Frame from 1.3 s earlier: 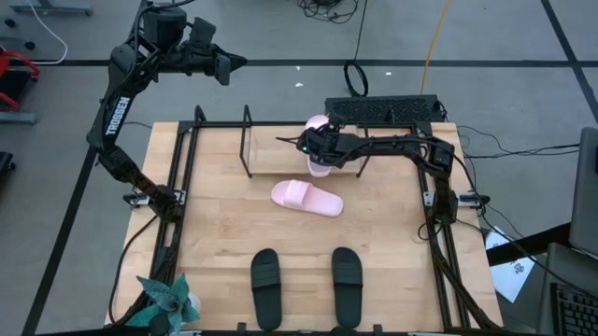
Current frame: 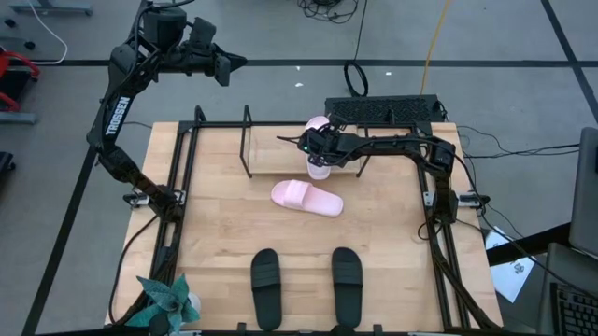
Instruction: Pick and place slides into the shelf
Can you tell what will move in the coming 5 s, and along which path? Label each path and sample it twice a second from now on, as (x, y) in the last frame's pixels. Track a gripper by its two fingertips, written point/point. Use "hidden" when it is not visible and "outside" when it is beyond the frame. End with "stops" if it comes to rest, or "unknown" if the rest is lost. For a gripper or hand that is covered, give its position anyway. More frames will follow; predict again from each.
pink slide sandal: (306, 198) (306, 198) (306, 198) (306, 198) (306, 198) (306, 198) (306, 198) (298, 198) (290, 198) (293, 184) (314, 150)
robot's left gripper: (244, 60)/(246, 61) (244, 60)/(246, 61) (244, 60)/(246, 61) (245, 60)/(246, 62) (246, 65)/(248, 67) (254, 74)/(256, 76) (258, 78)/(259, 80) stops
robot's right gripper: (322, 135)/(323, 134) (320, 139)/(322, 134) (318, 137)/(323, 130) (313, 153)/(317, 144) (307, 198)/(304, 188) (306, 204)/(302, 195) (305, 201)/(300, 194) (301, 199)/(299, 195) (294, 191)/(294, 190) (288, 172)/(288, 172) (319, 123)/(319, 123)

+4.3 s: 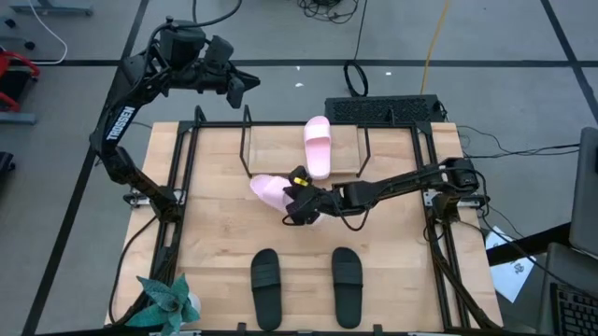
pink slide sandal: (285, 198) (306, 164) (326, 130) (338, 139) (346, 142) (347, 144) (346, 147) (345, 146) stops
robot's left gripper: (258, 80)/(260, 82) (258, 80)/(260, 82) (258, 81)/(259, 83) (258, 81)/(260, 83) (258, 81)/(259, 83) (258, 81)/(260, 83) (258, 81)/(260, 83) (258, 81)/(260, 83) (262, 87)/(263, 89) (264, 92)/(266, 94) (264, 92)/(266, 94)
robot's right gripper: (284, 190)/(284, 190) (309, 137)/(309, 137) (328, 117)/(328, 117) (341, 131)/(341, 131) (347, 128)/(347, 128) (352, 131)/(352, 131) (349, 135)/(349, 135) (349, 134)/(349, 134) (349, 133)/(349, 133) stops

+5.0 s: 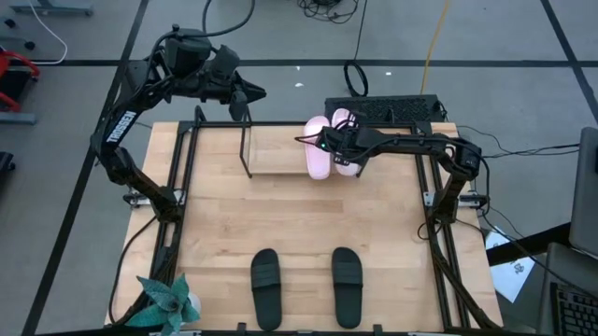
robot's left gripper: (264, 92)/(266, 94) (264, 92)/(266, 94) (264, 92)/(266, 94) (264, 92)/(266, 94) (264, 92)/(266, 94) (264, 92)/(266, 94) (264, 92)/(266, 94) (264, 92)/(266, 94) (264, 90)/(265, 93) (267, 132)/(267, 136) (269, 155)/(270, 158)
robot's right gripper: (347, 130)/(347, 130) (348, 130)/(348, 130) (348, 133)/(348, 133) (344, 136)/(344, 136) (339, 140)/(340, 137) (338, 142)/(341, 136) (338, 147)/(340, 138) (336, 149)/(339, 140) (339, 155)/(343, 144) (343, 219)/(341, 207) (354, 274)/(348, 263)

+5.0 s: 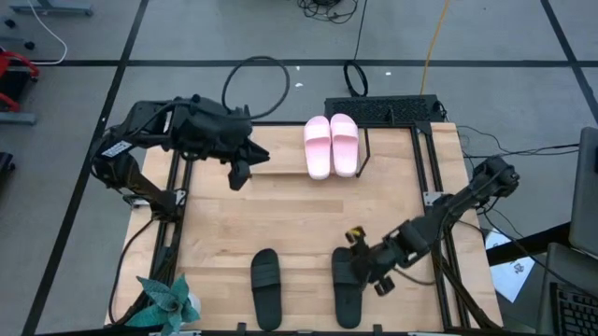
black slide sandal: (348, 287) (348, 287) (348, 287) (348, 287) (349, 284) (351, 278) (353, 271) (355, 264) (356, 259) (348, 242) (318, 190)
robot's left gripper: (269, 155)/(270, 158) (271, 185)/(271, 189) (279, 214)/(280, 218) (281, 214)/(282, 218) (282, 210)/(283, 214) (282, 209)/(283, 213) (284, 209)/(285, 213) (284, 209)/(285, 214) (284, 209)/(285, 214) (284, 203)/(285, 208) (273, 158)/(275, 162)
robot's right gripper: (354, 274)/(348, 263) (344, 292)/(340, 279) (350, 291)/(347, 280) (351, 287)/(349, 277) (354, 277)/(353, 267) (354, 271)/(354, 262) (358, 264)/(358, 255) (359, 254)/(360, 246) (357, 244)/(357, 244) (352, 230)/(352, 230) (323, 171)/(323, 171)

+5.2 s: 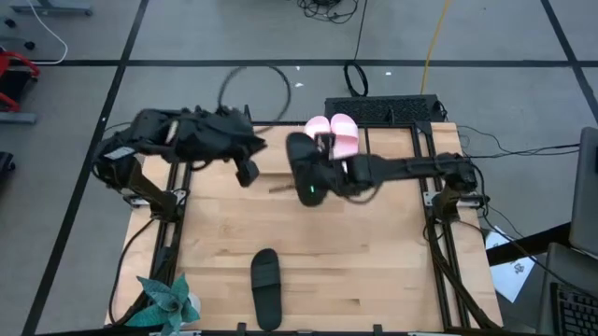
black slide sandal: (306, 169) (292, 138) (285, 136) (283, 138) (285, 137) (288, 138) (291, 139) stops
robot's left gripper: (266, 142)/(268, 146) (255, 120)/(257, 123) (255, 104)/(257, 107) stops
robot's right gripper: (308, 155)/(308, 155) (294, 122)/(294, 122) (286, 120)/(286, 120) (285, 123)/(285, 123) (287, 125)/(287, 125) (293, 128)/(293, 128) (296, 129)/(296, 129) stops

